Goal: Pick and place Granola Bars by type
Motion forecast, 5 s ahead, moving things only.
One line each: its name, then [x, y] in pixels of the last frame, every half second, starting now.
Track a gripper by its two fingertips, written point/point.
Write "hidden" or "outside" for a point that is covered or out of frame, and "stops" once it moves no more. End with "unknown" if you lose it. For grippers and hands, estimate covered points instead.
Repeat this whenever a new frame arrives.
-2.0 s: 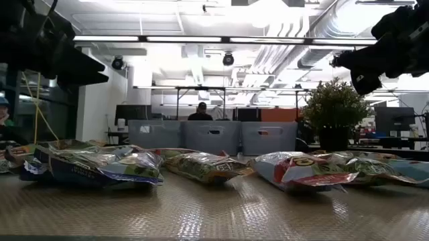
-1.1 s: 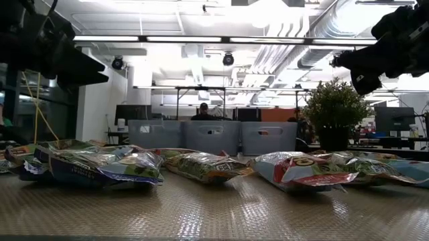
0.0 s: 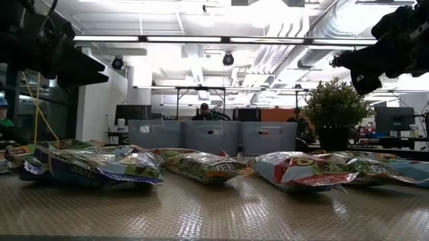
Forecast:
robot's right gripper: [339, 61]/[339, 61] [339, 61]/[339, 61] [339, 61]/[339, 61] [339, 61]/[339, 61] [339, 59]/[339, 59] [338, 55]/[338, 55] [332, 34]/[332, 34] [325, 63]/[325, 63] [324, 73]/[323, 73] [339, 94]/[316, 97] [341, 128]/[317, 132]

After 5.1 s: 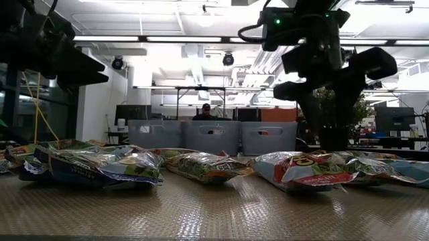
red and light-blue granola bar: [339, 158] [339, 158] [339, 158] [339, 158] [339, 158] [339, 158] [339, 158] [339, 158] [327, 148] [286, 105] [243, 48]
robot's right gripper: [339, 129]/[316, 133] [367, 138]/[343, 141] [362, 138]/[333, 136] [356, 158]/[328, 154] [343, 161]/[317, 157] [348, 161]/[321, 159] [352, 168]/[327, 165] [344, 167]/[330, 165] [328, 158]/[318, 157] [271, 104]/[266, 105] [227, 43]/[227, 48]

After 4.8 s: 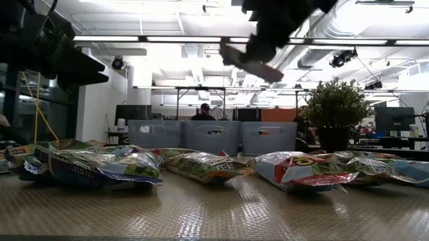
red and light-blue granola bar: [251, 64] [242, 27] [270, 5] [274, 26] [278, 47] [267, 85] [269, 106] [272, 112] [274, 117] [273, 126] [267, 133]
robot's right gripper: [239, 61]/[237, 65] [221, 18]/[221, 24] outside outside/[277, 1] [267, 49]/[271, 50] [254, 90]/[258, 91] [265, 111]/[270, 111] [263, 113]/[268, 114] [266, 117]/[272, 118] [264, 126]/[269, 127] [254, 135]/[259, 136]

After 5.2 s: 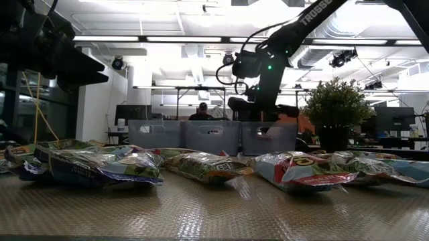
red and light-blue granola bar: [263, 136] [260, 144] [259, 149] stops
robot's right gripper: [252, 138]/[258, 139] [248, 137]/[257, 139] [243, 120]/[253, 122] [242, 54]/[247, 62] outside/[259, 11] outside outside outside/[331, 13] [263, 67]/[289, 90] [192, 21]/[217, 54] outside

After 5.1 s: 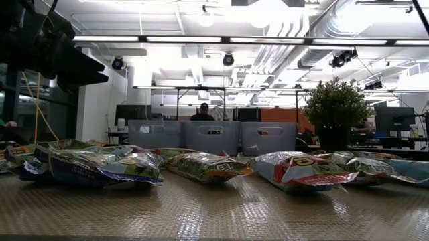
red and light-blue granola bar: [300, 171] [300, 171] [300, 171] [300, 171] [300, 171] [300, 171] [300, 171] [299, 171] [299, 170] [287, 164] [256, 149]
robot's right gripper: outside [258, 61]/[283, 68] [255, 118]/[300, 126] [247, 125]/[288, 128] [253, 152]/[295, 154] [259, 179]/[305, 181] [248, 177]/[293, 181] [253, 179]/[291, 181] [261, 179]/[283, 181] [263, 176]/[278, 177] [231, 150]/[246, 154]

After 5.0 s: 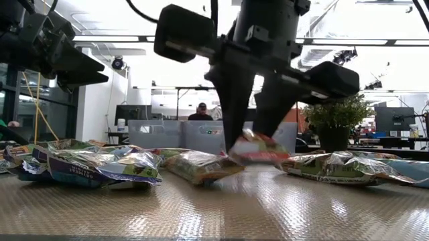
red and light-blue granola bar: [256, 149] hidden hidden hidden hidden [253, 46] [255, 68] [257, 95] [260, 123] stops
robot's right gripper: [231, 150]/[246, 154] [216, 96]/[229, 103] [211, 27]/[221, 37] outside outside [241, 25]/[246, 27] [259, 98]/[264, 99] [255, 107]/[259, 109] [251, 121]/[256, 123] stops

